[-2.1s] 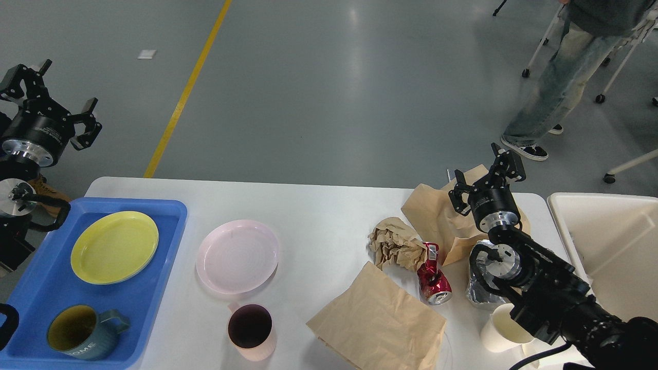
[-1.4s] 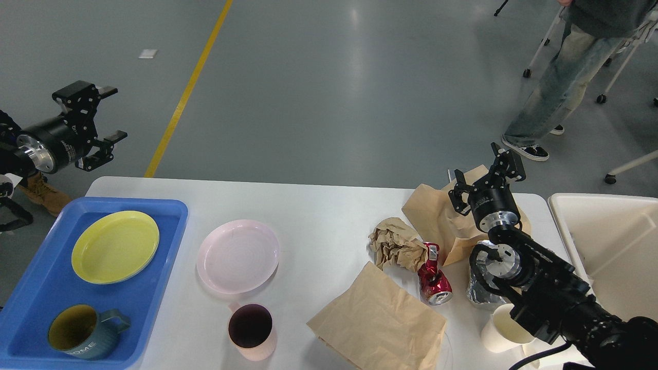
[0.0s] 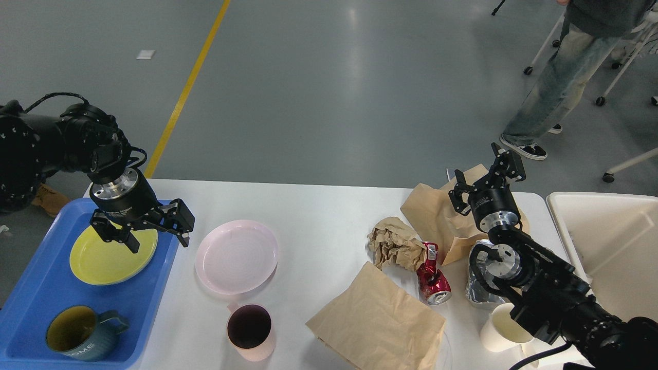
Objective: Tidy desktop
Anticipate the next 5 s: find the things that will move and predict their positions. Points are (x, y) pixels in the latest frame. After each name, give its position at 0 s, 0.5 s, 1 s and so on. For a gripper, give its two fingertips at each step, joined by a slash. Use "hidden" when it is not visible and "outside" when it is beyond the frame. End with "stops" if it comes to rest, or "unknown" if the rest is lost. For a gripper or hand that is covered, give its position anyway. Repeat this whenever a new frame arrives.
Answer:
pink mug: (251, 332) (251, 332) (251, 332) (251, 332) (251, 332) (251, 332) (251, 332) (260, 339) (230, 289) (173, 242) (90, 260)
robot's left gripper: (183, 239)/(137, 243) (214, 267)/(169, 259) (236, 313)/(192, 306) (244, 322)/(203, 316) (245, 331)/(207, 325) (238, 333)/(215, 329) (235, 336)/(222, 334) (234, 335)/(234, 335) (224, 269)/(224, 269) (146, 244)/(145, 244) (62, 265)/(60, 265)

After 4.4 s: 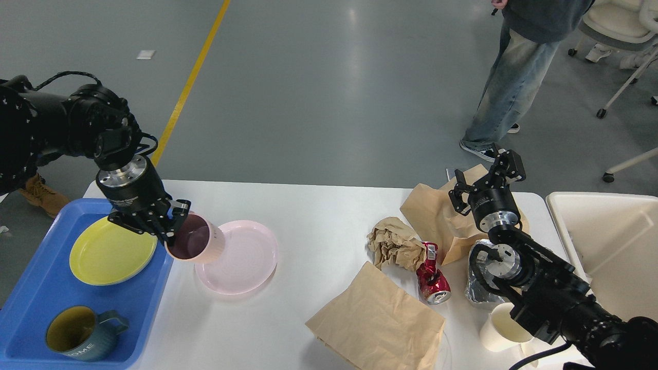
pink mug: (194, 238) (102, 255) (53, 277) (36, 297) (37, 306) stops
robot's left gripper: (169, 238)/(168, 238) (72, 257)/(70, 258) (23, 283)/(20, 284) (4, 304)/outside (1, 316)/outside (31, 282)/outside (131, 194)/(83, 198) (158, 158)/(109, 156) (191, 251)/(147, 250) (191, 240)/(151, 239) (212, 256)/(174, 258)

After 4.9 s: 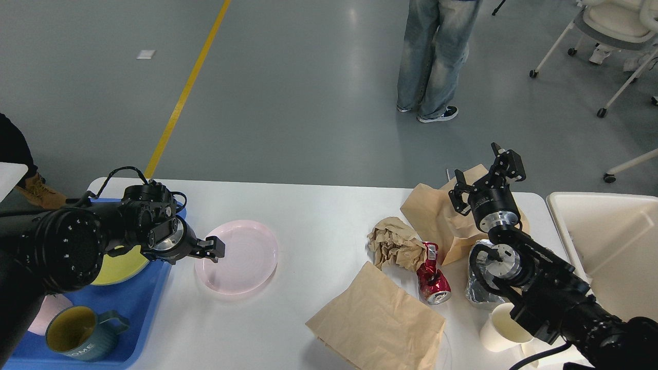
pink plate: (237, 257) (237, 257) (237, 257) (238, 263) (240, 286) (225, 242) (177, 205) (116, 212) (110, 227) (108, 240) (113, 246)
robot's left gripper: (210, 253)/(172, 254) (220, 263)/(182, 266) (218, 268)/(190, 271) (206, 278)/(198, 279) (197, 289)/(197, 289) (186, 242)/(186, 242) (121, 213)/(121, 213) (61, 232)/(61, 232) (56, 250)/(56, 250) (61, 257)/(57, 260) (68, 213)/(30, 235)

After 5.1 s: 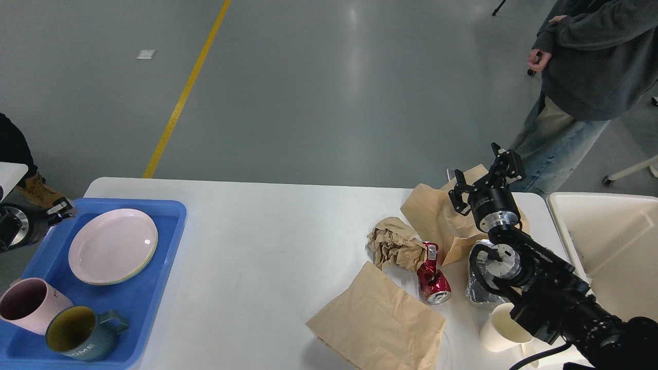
robot's left gripper: (67, 208)/(29, 231) (95, 186)/(70, 216) (82, 137)/(92, 169) (74, 129)/(102, 162) (66, 107)/(97, 141) (73, 95)/(107, 127) (105, 110)/(140, 136) (101, 116)/(139, 139) stops

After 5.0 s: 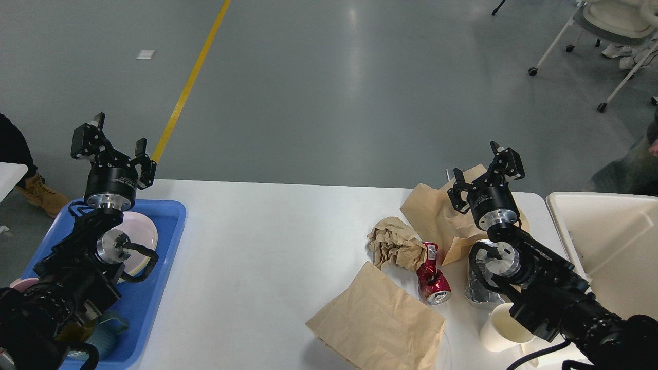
robot's right gripper: (493, 140)/(460, 164) (508, 113)/(473, 138) (523, 115)/(488, 141) (530, 122)/(495, 147) (558, 113)/(521, 139) (474, 89)/(466, 124) (460, 144)/(481, 174) (444, 177)/(482, 193) (430, 185)/(473, 186) (443, 204)/(482, 207) (468, 216)/(468, 216)

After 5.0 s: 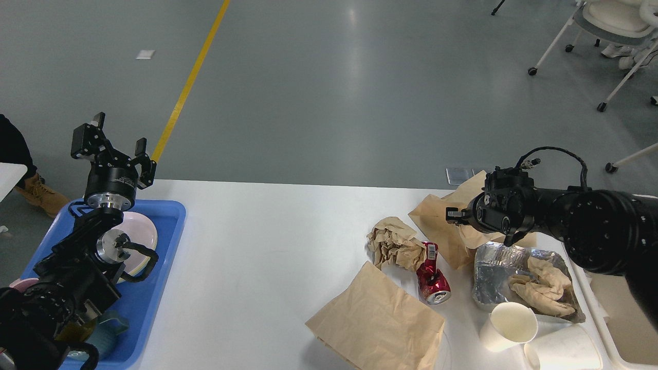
creased brown paper bag: (470, 220) (469, 185) (475, 132) (536, 118) (643, 207) (629, 280) (629, 312) stops
white paper cup: (563, 350) (569, 365) (567, 361) (566, 356) (562, 348) stops
robot's right gripper: (468, 216)/(468, 216) (462, 188)/(462, 188) (477, 113)/(477, 113) (555, 102)/(555, 102) (652, 186)/outside (652, 202)/outside (528, 154)/(570, 170) (450, 172)/(496, 185) (448, 236)/(488, 251) (457, 258)/(496, 273) (471, 271)/(480, 274)

